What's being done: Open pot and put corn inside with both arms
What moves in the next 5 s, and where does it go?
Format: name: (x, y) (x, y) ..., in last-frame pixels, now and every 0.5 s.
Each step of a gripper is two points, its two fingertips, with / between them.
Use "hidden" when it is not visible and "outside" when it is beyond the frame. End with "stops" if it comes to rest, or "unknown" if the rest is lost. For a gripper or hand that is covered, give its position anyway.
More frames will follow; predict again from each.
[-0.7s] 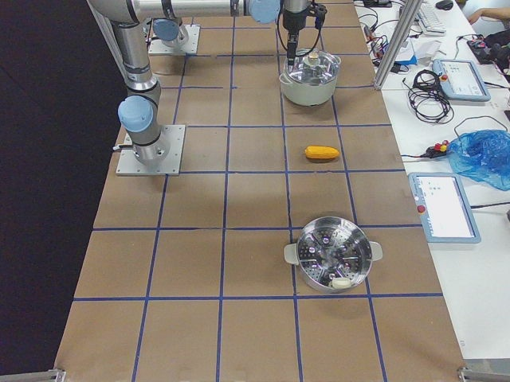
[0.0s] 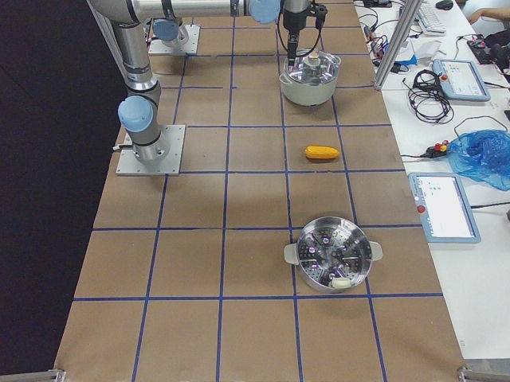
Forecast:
yellow corn cob: (322, 153) (322, 153) (322, 153) (322, 153) (322, 153) (322, 152) (322, 151) (325, 147) (325, 109) (325, 71) (322, 56)
glass pot lid: (312, 65) (312, 65) (312, 65) (312, 65) (312, 65) (312, 65) (312, 65) (312, 61) (311, 46) (309, 30) (307, 26)
right gripper: (291, 65)/(291, 60) (307, 87)/(307, 81) (318, 108)/(318, 103) (320, 132)/(320, 126) (322, 154)/(322, 147) (321, 155)/(322, 148) (320, 156)/(322, 149) (323, 152)/(324, 146) (323, 114)/(323, 108) (324, 75)/(323, 69) (322, 60)/(320, 55)
left gripper: outside outside outside outside (315, 57)/(315, 51) (314, 59)/(314, 54) (314, 61)/(314, 56) (314, 57)/(314, 53) (312, 42)/(312, 37) (310, 25)/(310, 21) (309, 21)/(309, 16)

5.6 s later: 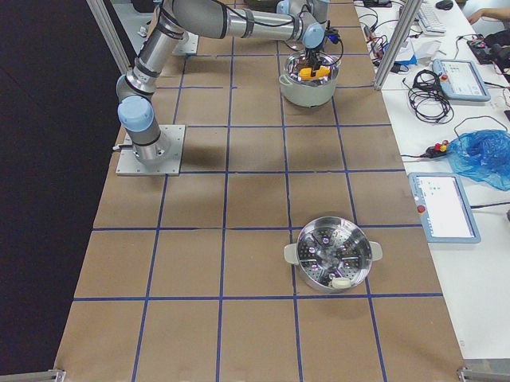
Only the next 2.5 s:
yellow corn cob: (314, 72) (313, 77) (313, 82) stops
right gripper: (314, 76)/(313, 71) (311, 69)/(311, 63) (309, 62)/(309, 56) (305, 57)/(305, 51) (297, 62)/(297, 57) (289, 67)/(289, 63)

